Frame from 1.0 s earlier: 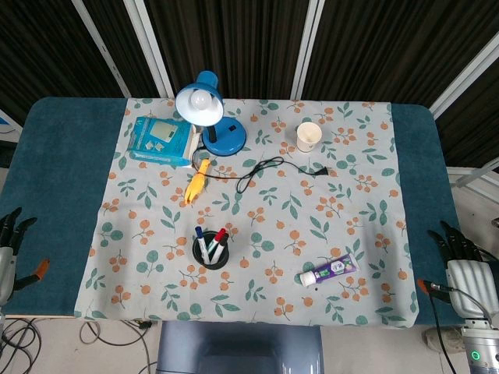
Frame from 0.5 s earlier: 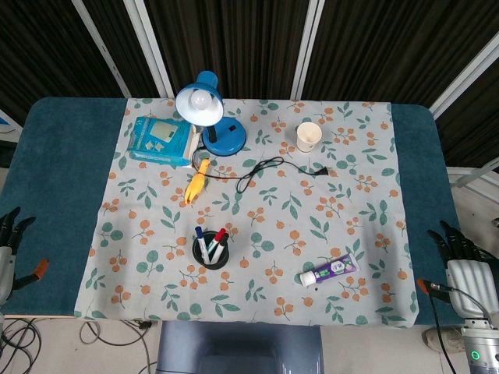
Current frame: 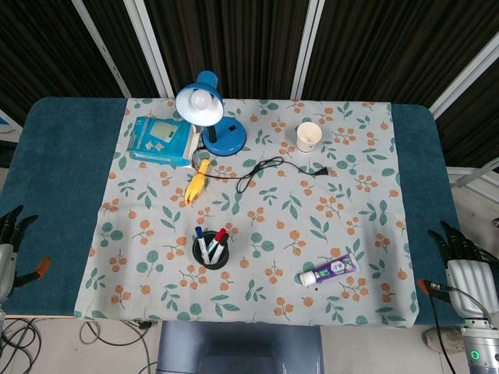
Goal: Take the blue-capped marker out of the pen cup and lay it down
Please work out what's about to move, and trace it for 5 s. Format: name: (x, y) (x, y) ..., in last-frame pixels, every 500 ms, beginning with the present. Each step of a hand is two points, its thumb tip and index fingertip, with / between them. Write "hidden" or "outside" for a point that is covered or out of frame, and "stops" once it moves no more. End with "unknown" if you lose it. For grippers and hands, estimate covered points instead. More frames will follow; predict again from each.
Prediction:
blue-capped marker: (203, 245) (203, 245) (203, 245) (203, 245) (203, 245) (203, 245) (203, 245) (203, 245) (203, 245) (203, 242) (195, 234)
left robot hand: (48, 258)/(37, 217) (85, 241)/(88, 201) (145, 232)/(152, 203) (178, 236)/(186, 216) (191, 241)/(198, 226) (195, 241)/(200, 228) (198, 241)/(203, 230) (199, 242)/(204, 231) (199, 242)/(204, 231) (199, 239)/(204, 230) (189, 232)/(194, 224)

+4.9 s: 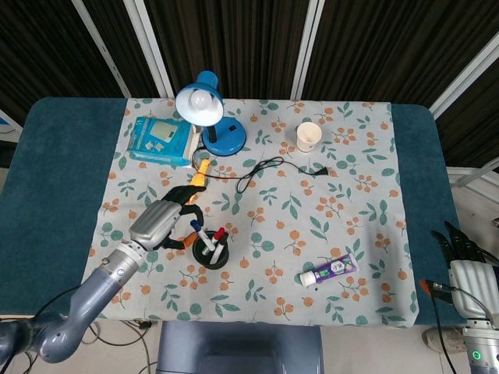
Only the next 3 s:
blue-capped marker: (203, 235) (166, 230) (165, 253) (176, 253) (172, 248) stops
left robot hand: (196, 233)/(201, 224) (158, 229)/(163, 221) (157, 249)/(163, 240) (172, 249)/(176, 241) (179, 235)/(189, 202) (121, 221)/(125, 182) (76, 252)/(71, 212)

